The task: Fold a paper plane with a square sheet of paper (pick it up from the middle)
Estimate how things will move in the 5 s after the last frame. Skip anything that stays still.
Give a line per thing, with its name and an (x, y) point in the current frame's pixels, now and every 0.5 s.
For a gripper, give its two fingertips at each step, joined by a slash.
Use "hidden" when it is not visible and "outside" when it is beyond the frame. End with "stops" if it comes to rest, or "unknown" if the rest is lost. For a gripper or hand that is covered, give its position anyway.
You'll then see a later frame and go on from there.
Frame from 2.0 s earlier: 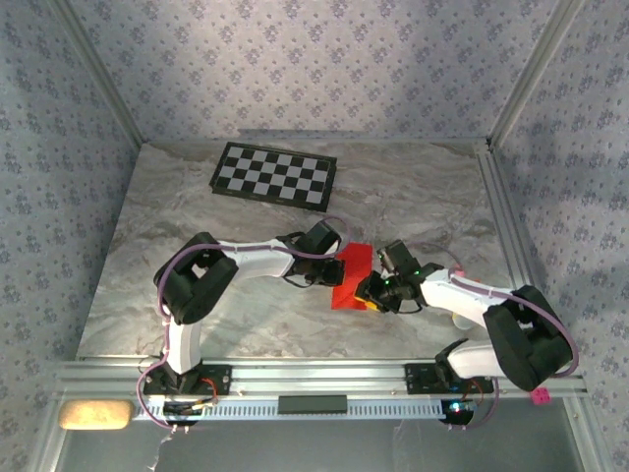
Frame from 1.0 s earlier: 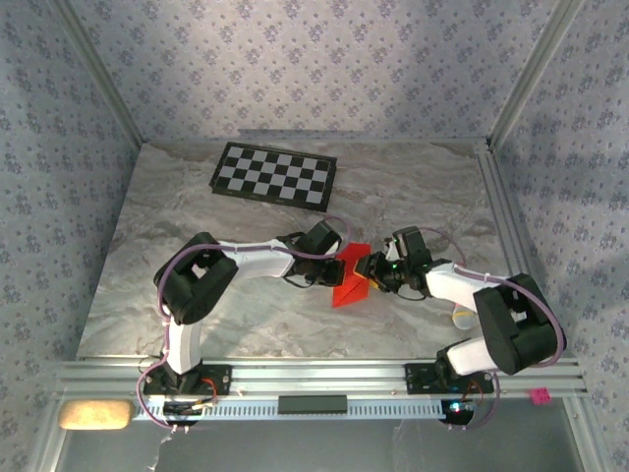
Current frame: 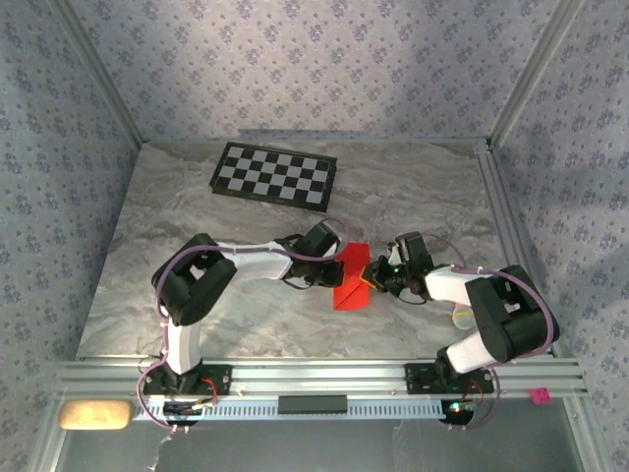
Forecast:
red sheet of paper: (352, 276) (353, 269) (372, 260) (373, 252) (349, 256) (332, 261) stops
robot's left gripper: (339, 281)/(340, 282) (327, 276)/(335, 276) (301, 257)/(315, 257) (270, 253)/(286, 250) (236, 259)/(252, 252) (239, 265)/(255, 258) (274, 263)/(290, 258) (298, 264)/(312, 259) (304, 269)/(317, 263) (311, 270)/(320, 265) (314, 269)/(320, 265)
robot's right gripper: (361, 276)/(363, 278) (364, 271)/(364, 271) (378, 254)/(378, 254) (373, 243)/(374, 243) (337, 253)/(338, 253) (314, 266)/(324, 263) (353, 262)/(356, 264) (347, 264)/(349, 265) stops

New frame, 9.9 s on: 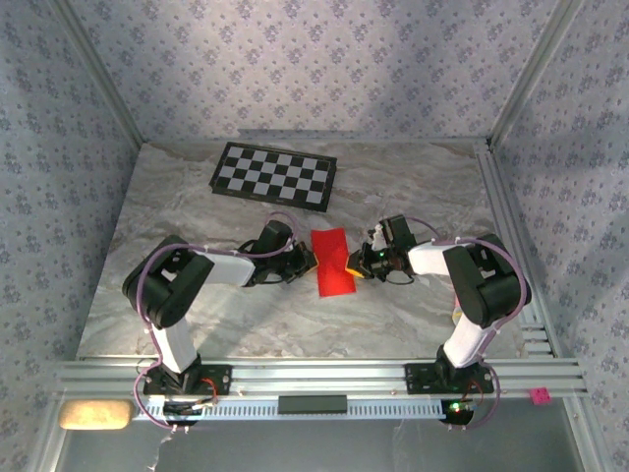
robot's left gripper: (317, 264)/(317, 264) (314, 267)/(314, 266) (312, 263)/(312, 263) (312, 263)/(312, 263) (312, 264)/(312, 264) (311, 264)/(312, 263) (302, 267)/(310, 260) (298, 242)/(308, 236) (317, 242)/(321, 240) (317, 253)/(320, 251) (317, 253)/(319, 252)
robot's right gripper: (346, 268)/(348, 269) (345, 259)/(354, 264) (326, 289)/(336, 278) (317, 298)/(326, 282) (321, 292)/(327, 280) (323, 287)/(324, 284) (325, 287)/(325, 287) (320, 280)/(320, 280) (319, 283)/(320, 283) (322, 282)/(322, 282) (328, 278)/(328, 278)

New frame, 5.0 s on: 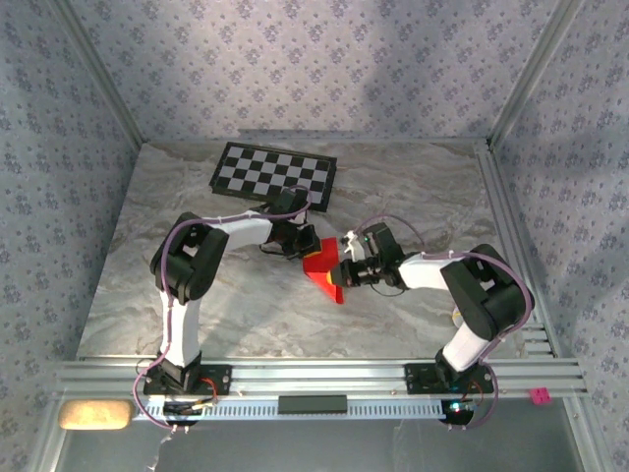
robot's left gripper: (317, 253)/(319, 252) (316, 253)/(319, 252) (316, 253)/(319, 252) (316, 253)/(319, 252) (316, 253)/(319, 252) (317, 253)/(319, 252) (317, 253)/(319, 252) (317, 252)/(320, 251) (313, 244)/(317, 242) (327, 271)/(328, 270) (325, 273)/(326, 273)

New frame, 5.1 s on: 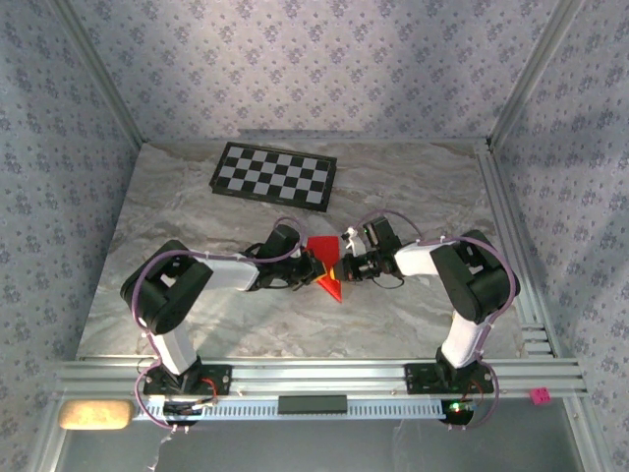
robot's right gripper: (332, 275)/(332, 275) (332, 275)/(332, 275) (331, 275)/(333, 275) (337, 269)/(343, 269) (326, 290)/(326, 290) (327, 293)/(327, 293) (331, 295)/(331, 295) (332, 297)/(332, 297) (340, 305)/(341, 305) (328, 285)/(329, 285) (330, 290)/(330, 290)

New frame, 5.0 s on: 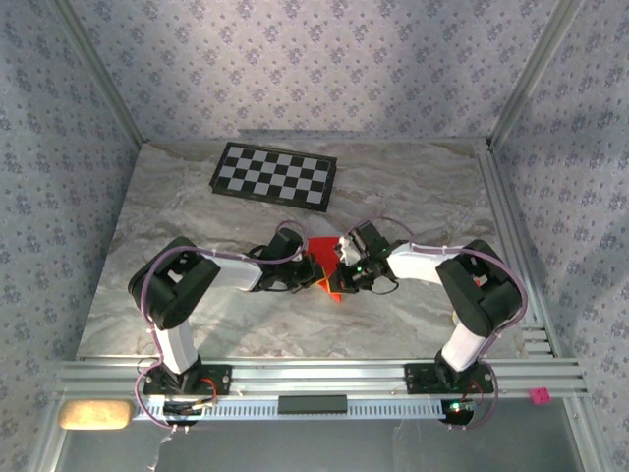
robot's left gripper: (323, 277)/(323, 277) (320, 274)/(323, 272) (325, 282)/(327, 281) (321, 279)/(322, 278) (310, 272)/(311, 272) (293, 265)/(295, 264) (313, 268)/(316, 266) (312, 274)/(314, 274) stops

